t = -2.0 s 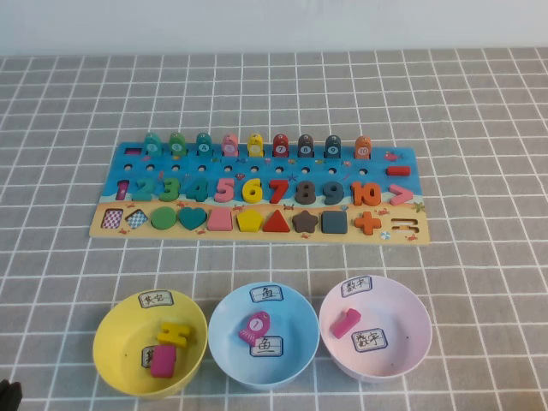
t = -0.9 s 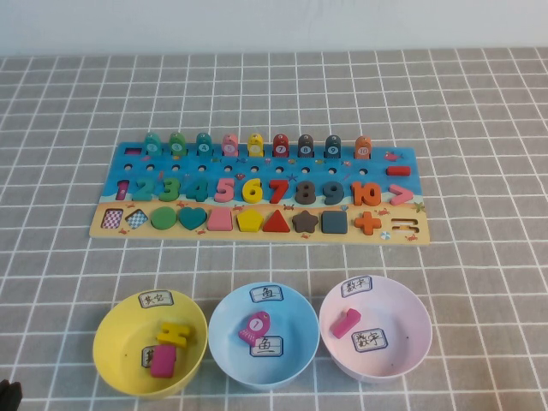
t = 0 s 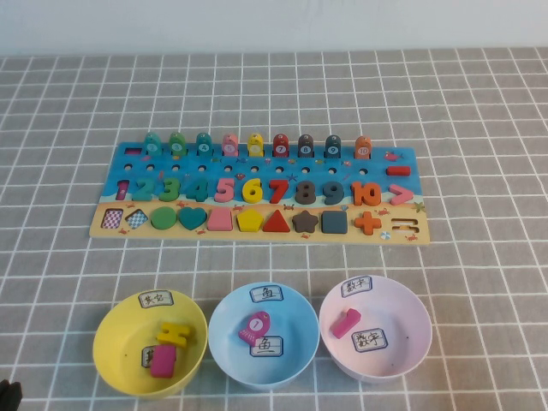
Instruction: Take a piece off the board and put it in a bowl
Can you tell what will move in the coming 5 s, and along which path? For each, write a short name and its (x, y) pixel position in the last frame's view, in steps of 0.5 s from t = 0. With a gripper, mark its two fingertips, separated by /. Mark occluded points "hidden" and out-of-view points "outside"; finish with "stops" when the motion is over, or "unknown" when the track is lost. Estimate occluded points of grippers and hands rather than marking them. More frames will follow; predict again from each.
robot's right gripper: outside outside (453, 190)/(453, 190) (377, 136)/(378, 136) (346, 140)/(365, 139) (358, 136)/(377, 136) (355, 133)/(374, 133) (354, 142)/(373, 141) (354, 146)/(372, 145) (353, 143)/(372, 143) (353, 148)/(372, 148)

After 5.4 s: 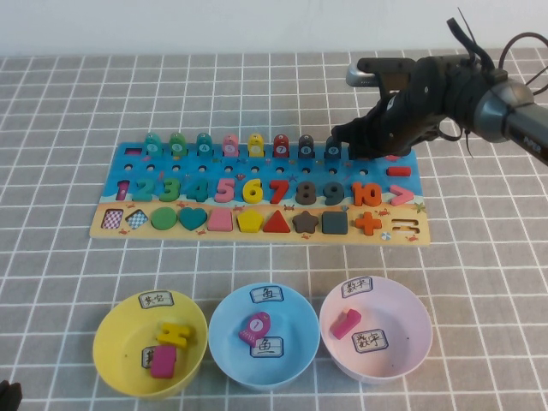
orange fish piece: hidden hidden hidden (369, 117) hidden (305, 312) (288, 351) (283, 356) hidden hidden (289, 346)
robot's right gripper: (354, 151)/(372, 151) (356, 151)/(371, 151) (359, 141)/(374, 140) (360, 119)/(376, 117) (347, 211)/(366, 204) (297, 308)/(316, 298) (273, 344)/(290, 333) (278, 354)/(292, 339) (279, 354)/(293, 341) (277, 355)/(298, 335) (278, 320)/(300, 302)

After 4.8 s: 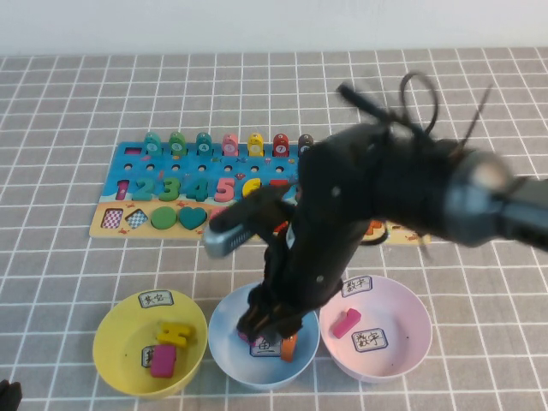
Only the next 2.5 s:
robot's right gripper: (271, 335)/(294, 314) (336, 354)/(339, 352) outside outside outside outside

